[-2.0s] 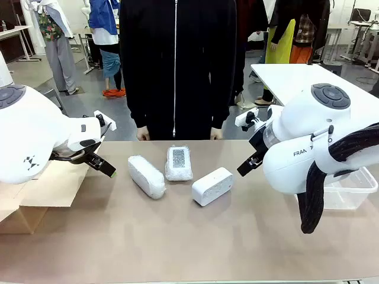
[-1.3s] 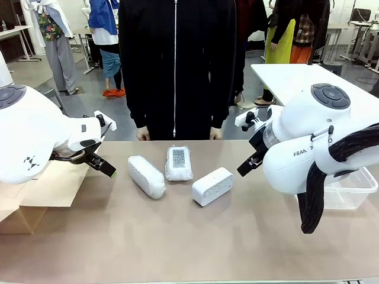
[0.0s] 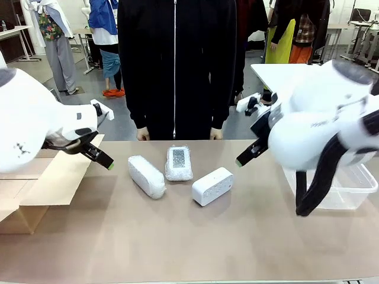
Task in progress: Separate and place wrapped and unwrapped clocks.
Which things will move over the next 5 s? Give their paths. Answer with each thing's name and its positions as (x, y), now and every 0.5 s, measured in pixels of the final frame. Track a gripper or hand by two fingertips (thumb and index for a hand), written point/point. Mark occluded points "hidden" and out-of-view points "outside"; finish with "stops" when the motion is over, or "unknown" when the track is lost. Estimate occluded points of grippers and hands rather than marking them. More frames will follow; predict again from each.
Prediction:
hand on the left: (148, 140)/(144, 142) (149, 140)/(144, 142) (149, 140)/(145, 142) (150, 140)/(146, 142) (149, 140)/(145, 142) (149, 140)/(144, 142) (148, 140)/(144, 141) (158, 103)/(149, 113) (172, 114)/(166, 129) (175, 115)/(170, 131) (175, 115)/(170, 132)
hand on the right: (212, 140)/(216, 142) (212, 140)/(216, 142) (213, 140)/(217, 142) (213, 140)/(217, 142) (213, 140)/(217, 142) (212, 140)/(216, 142) (211, 140)/(216, 142) (212, 139)/(216, 141) (218, 139)/(222, 140) (223, 138)/(227, 139) (223, 139)/(227, 140)
robot's left gripper: (111, 166)/(91, 154) (97, 153)/(78, 141) (76, 131)/(60, 118) (71, 127)/(55, 114) (69, 129)/(52, 116) stops
robot's right gripper: (259, 149)/(240, 162) (286, 126)/(272, 140) (285, 124)/(274, 137) (297, 109)/(286, 124) (298, 107)/(287, 122) stops

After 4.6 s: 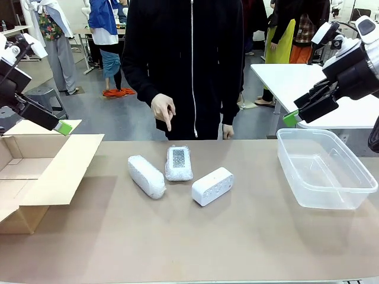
hand on the right: (224, 138)/(229, 138) (222, 139)/(227, 140) (220, 140)/(224, 141) (216, 140)/(221, 141) stops
robot's left gripper: (68, 130)/(51, 117) (68, 130)/(51, 117) (76, 130)/(58, 116) (134, 121)/(109, 117) (144, 130)/(119, 132) (143, 129)/(117, 129) (149, 134)/(122, 133) (177, 153)/(150, 154) (193, 155)/(168, 156) (191, 152)/(167, 155) (188, 155)/(165, 157)

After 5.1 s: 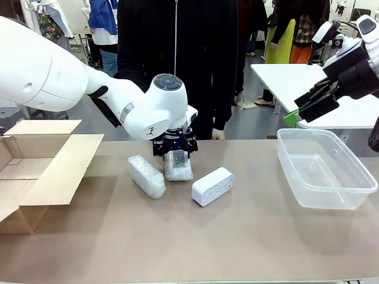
bubble-wrapped clock with grey display: (178, 163) (178, 163) (178, 163) (178, 163) (178, 163) (179, 163) (180, 163) (180, 163) (179, 149) (175, 122) (172, 116)
robot's left gripper: (188, 156)/(164, 158) (189, 157)/(165, 160) (189, 157)/(166, 160) (190, 159)/(166, 162) (191, 161)/(168, 164) (192, 161)/(169, 163) (192, 161)/(170, 164) (186, 163)/(175, 164) (190, 150)/(170, 153) (186, 119)/(163, 121) (185, 111)/(160, 114)

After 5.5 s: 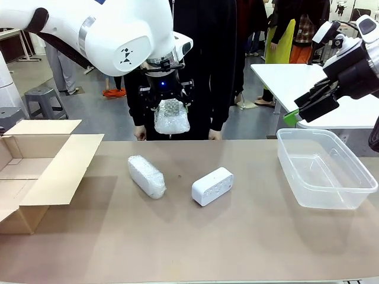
bubble-wrapped clock with grey display: (171, 114) (172, 114) (120, 110) (68, 106) (17, 102) (12, 136) (13, 138) (15, 146) (18, 152) (22, 158) (25, 170)
robot's left gripper: (185, 110)/(161, 113) (185, 110)/(161, 113) (185, 110)/(160, 113) (125, 83)/(97, 85) (41, 97)/(8, 98) (32, 133)/(1, 136) (31, 135)/(0, 136) (27, 147)/(0, 145) (30, 155)/(5, 153) (40, 158)/(16, 157) (41, 159)/(13, 158)

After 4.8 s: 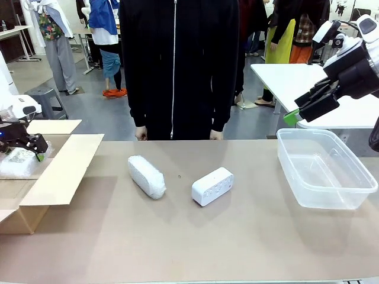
bubble-wrapped clock with grey display: (23, 161) (28, 178) stops
hand on the right: (211, 140)/(216, 142) (212, 140)/(216, 142) (212, 140)/(216, 142) (212, 140)/(216, 142) (212, 140)/(216, 142) (211, 140)/(216, 142) (215, 116)/(219, 119) (220, 86)/(224, 90) (222, 53)/(227, 56) (219, 15)/(226, 15) (213, 25)/(221, 27)
robot's left gripper: (41, 159)/(14, 158) (38, 160)/(10, 159) (26, 152)/outside (6, 134)/outside (3, 115)/outside (3, 114)/outside (3, 114)/outside (24, 103)/outside (97, 86)/(70, 88) (94, 114)/(76, 113) (99, 123)/(86, 113)

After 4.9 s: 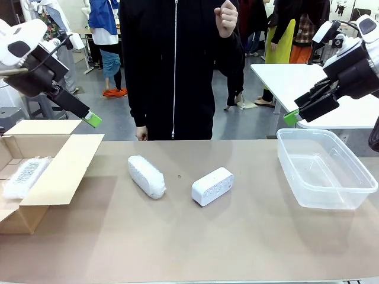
hand on the left: (147, 139)/(143, 141) (147, 139)/(144, 141) (148, 139)/(144, 140) (156, 137)/(151, 137) (154, 137)/(149, 137) (149, 137)/(144, 138) stops
hand on the right: (216, 11)/(223, 11) (204, 82)/(215, 88) (204, 110)/(218, 128) (205, 115)/(220, 137) (203, 115)/(219, 136) (200, 114)/(217, 135) (196, 113)/(214, 133) (193, 111)/(212, 132) stops
robot's right gripper: (298, 104)/(287, 120) (298, 104)/(287, 120) (298, 104)/(287, 120) (298, 104)/(287, 120) (298, 104)/(287, 120) (292, 105)/(282, 122) (243, 130)/(247, 149) (222, 147)/(238, 168) (222, 147)/(238, 169) (213, 158)/(228, 178) (211, 166)/(227, 184)

